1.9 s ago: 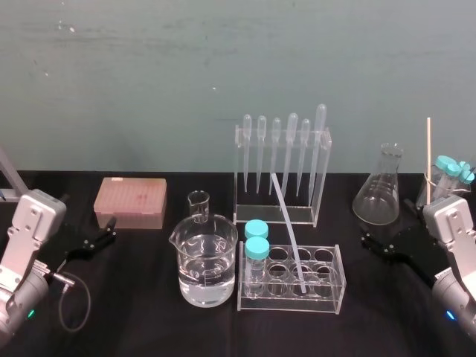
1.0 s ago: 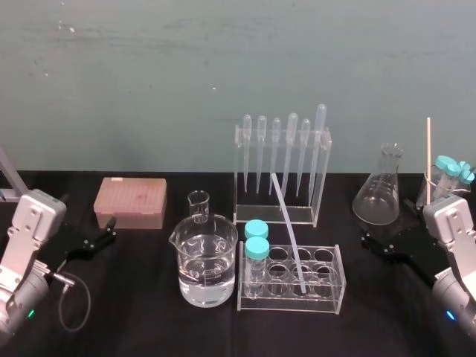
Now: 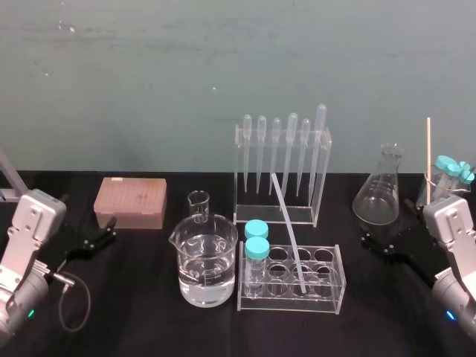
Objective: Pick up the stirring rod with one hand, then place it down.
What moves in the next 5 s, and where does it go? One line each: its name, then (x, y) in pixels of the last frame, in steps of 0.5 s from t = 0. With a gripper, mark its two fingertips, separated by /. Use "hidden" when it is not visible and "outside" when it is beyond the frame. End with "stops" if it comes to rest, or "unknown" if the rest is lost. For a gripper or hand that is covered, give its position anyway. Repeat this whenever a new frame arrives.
white translucent stirring rod: (289, 233) (289, 233) (289, 233) (289, 233) (289, 233) (289, 233) (291, 228) (297, 218) (303, 207) (322, 160) (338, 135)
robot's right gripper: (361, 223)/(402, 202) (356, 218)/(396, 200) (292, 201)/(325, 185) (262, 203)/(294, 187) (256, 200)/(289, 185) (256, 200)/(288, 185) (264, 196)/(281, 188) (273, 194)/(276, 193) (281, 174)/(284, 173) (326, 101)/(331, 99) (337, 92)/(341, 90)

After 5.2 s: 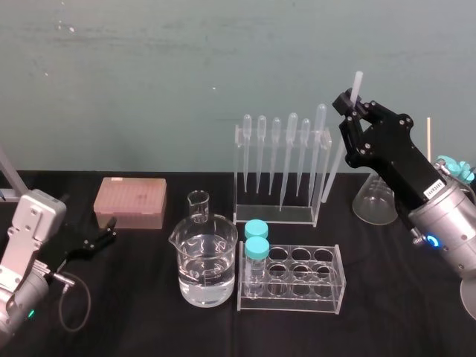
white translucent stirring rod: (341, 137) (341, 141) (339, 144) (336, 147) (334, 149) (333, 151) (331, 152) (327, 161) (321, 195) (312, 202) (303, 212)
robot's right gripper: (338, 95)/(342, 93) (336, 99)/(340, 97) (335, 103)/(338, 100) (332, 106)/(336, 103) (330, 107)/(333, 105) (328, 109)/(332, 106) (325, 112)/(329, 109) (320, 119)/(323, 117) (312, 158)/(315, 155) (298, 163)/(301, 161) (292, 178)/(295, 176)

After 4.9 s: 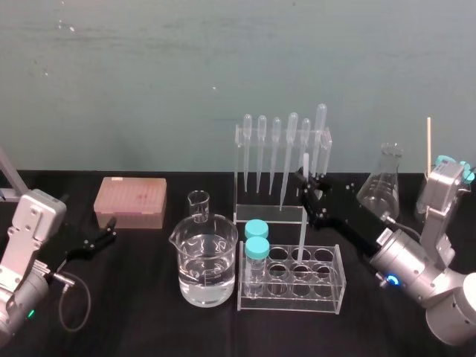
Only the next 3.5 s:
white translucent stirring rod: (304, 208) (300, 228) (300, 234) (292, 233) stops
robot's right gripper: (294, 173)/(297, 171) (287, 196)/(290, 193) (286, 201)/(288, 199) (278, 203)/(292, 191) (272, 207)/(300, 185) (358, 207)/(400, 197) (368, 218)/(411, 210) (368, 218)/(411, 209)

